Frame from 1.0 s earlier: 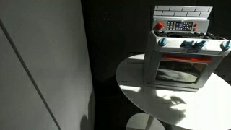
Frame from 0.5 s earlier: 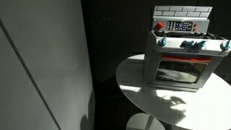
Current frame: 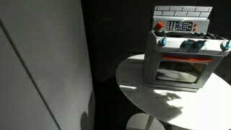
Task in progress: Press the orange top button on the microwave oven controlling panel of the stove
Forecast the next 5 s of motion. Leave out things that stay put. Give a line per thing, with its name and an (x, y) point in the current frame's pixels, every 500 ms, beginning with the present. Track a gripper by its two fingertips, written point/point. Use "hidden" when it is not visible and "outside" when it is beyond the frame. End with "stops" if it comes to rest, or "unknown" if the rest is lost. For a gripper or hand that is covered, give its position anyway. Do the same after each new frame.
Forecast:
black robot gripper: outside (226, 28)/(230, 28) (216, 17)/(218, 17) (212, 16)/(215, 16) (210, 17)/(220, 18) (208, 18)/(226, 19) (201, 19)/(220, 20) (196, 23)/(214, 25) (195, 24)/(213, 27) stops

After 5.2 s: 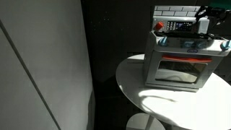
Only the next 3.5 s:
black robot gripper: (194, 25)/(212, 27) (194, 25)/(212, 28) (194, 24)/(211, 28) (194, 24)/(211, 28) (196, 25)/(213, 28) (197, 26)/(215, 29) (198, 27)/(217, 31) (199, 28)/(218, 31)

